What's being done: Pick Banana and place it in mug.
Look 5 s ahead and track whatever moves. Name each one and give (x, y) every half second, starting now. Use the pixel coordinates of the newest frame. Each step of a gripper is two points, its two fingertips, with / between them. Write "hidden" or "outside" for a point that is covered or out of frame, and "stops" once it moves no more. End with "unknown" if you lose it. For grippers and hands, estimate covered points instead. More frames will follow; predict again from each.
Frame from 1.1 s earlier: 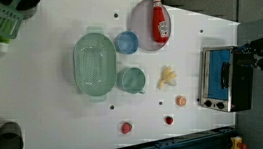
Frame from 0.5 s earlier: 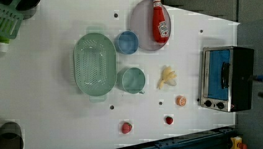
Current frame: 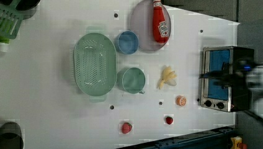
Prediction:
peeled yellow toy banana: (168, 77) (168, 77) (168, 77) (169, 79) (178, 80) (205, 77) (198, 80) (166, 92) (151, 87) (136, 81) (129, 81)
black two-finger gripper: (199, 77)/(214, 84) (168, 93)/(180, 89) (163, 82)/(174, 77) (163, 82)/(169, 82) (172, 83)/(178, 83) (198, 81)/(204, 82) (190, 85)/(197, 86) (158, 96)/(165, 97) (147, 92)/(155, 93) (136, 88)/(145, 89) (143, 81)/(154, 83)

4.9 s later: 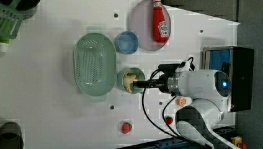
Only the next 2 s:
black two-finger gripper: (133, 84)/(143, 84) (177, 75)/(189, 78) (235, 67)/(246, 75) (250, 74)/(261, 86) (242, 77)/(256, 93)

